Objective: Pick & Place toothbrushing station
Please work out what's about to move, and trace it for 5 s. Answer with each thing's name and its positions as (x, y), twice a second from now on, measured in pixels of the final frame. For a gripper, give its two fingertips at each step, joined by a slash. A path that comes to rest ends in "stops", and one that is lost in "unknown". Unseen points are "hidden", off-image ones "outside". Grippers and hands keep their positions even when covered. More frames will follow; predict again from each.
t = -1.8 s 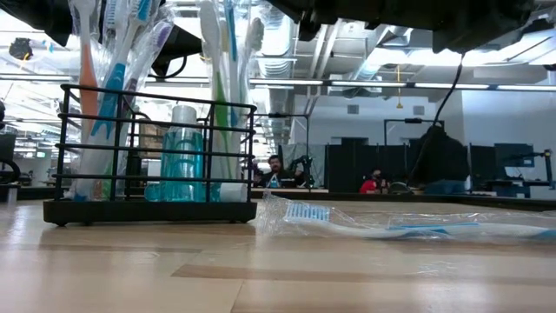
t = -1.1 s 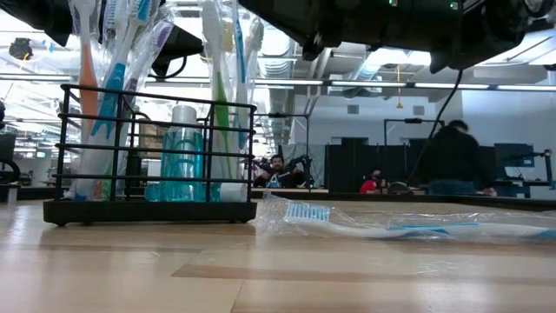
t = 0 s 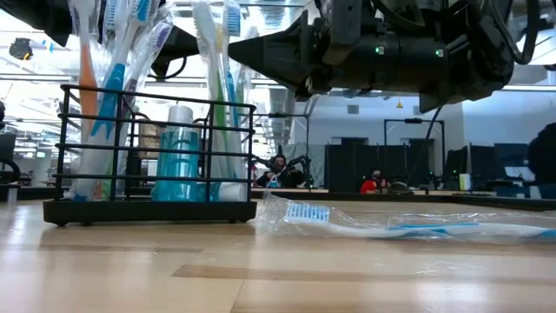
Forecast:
wrapped white and teal toothbrush: (419, 224) (419, 224) (419, 224) (419, 224) (419, 224) (419, 224) (419, 224) (419, 224) (419, 224) (396, 213) (374, 201)
robot's right gripper: (232, 51)/(232, 51) (232, 57)/(232, 59) (239, 60)/(239, 68) (275, 78)/(274, 88) (292, 80)/(290, 93) (332, 81)/(324, 99) (360, 93)/(351, 111) (336, 145)/(327, 159) (349, 186)/(343, 193) (328, 231)/(322, 233) (316, 190)/(316, 190)

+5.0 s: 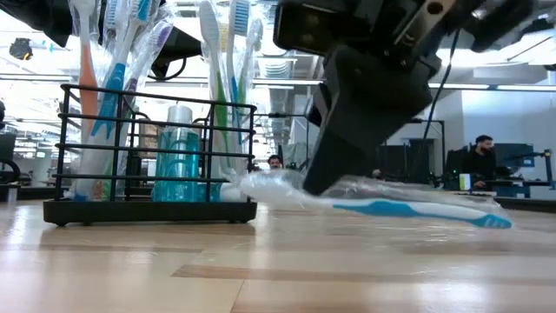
wrapped white and teal toothbrush: (374, 201) (358, 152) (367, 103) (323, 80) (303, 59) (278, 35) (243, 27) (227, 28) (225, 39) (224, 58) (223, 82)
robot's right gripper: (316, 190)/(316, 190) (306, 142)/(306, 142) (317, 87)/(317, 87) (293, 49)/(293, 49) (276, 24)/(276, 24) outside outside outside outside (223, 7)/(223, 7) (217, 43)/(217, 43)

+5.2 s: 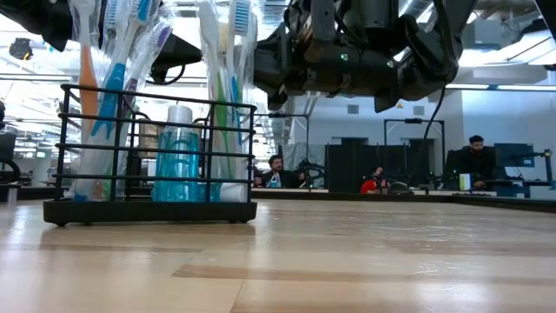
wrapped white and teal toothbrush: (222, 92) (221, 108) (220, 118) stops
robot's left gripper: (202, 56)/(200, 52) (201, 58)/(200, 55) (201, 58)/(200, 55) (201, 58)/(200, 55) (201, 58)/(200, 55) (201, 58)/(200, 55) (201, 58)/(200, 55) (201, 58)/(200, 54) (189, 56)/(187, 53) (160, 34)/(158, 31) (149, 45)/(147, 41)
robot's right gripper: (216, 53)/(216, 53) (218, 83)/(218, 83) (219, 90)/(219, 90) (222, 100)/(221, 108) (240, 103)/(240, 113) (264, 96)/(263, 105) (274, 102)/(273, 110) (292, 90)/(289, 99) (328, 74)/(325, 82) (360, 63)/(357, 71) (389, 41)/(385, 48)

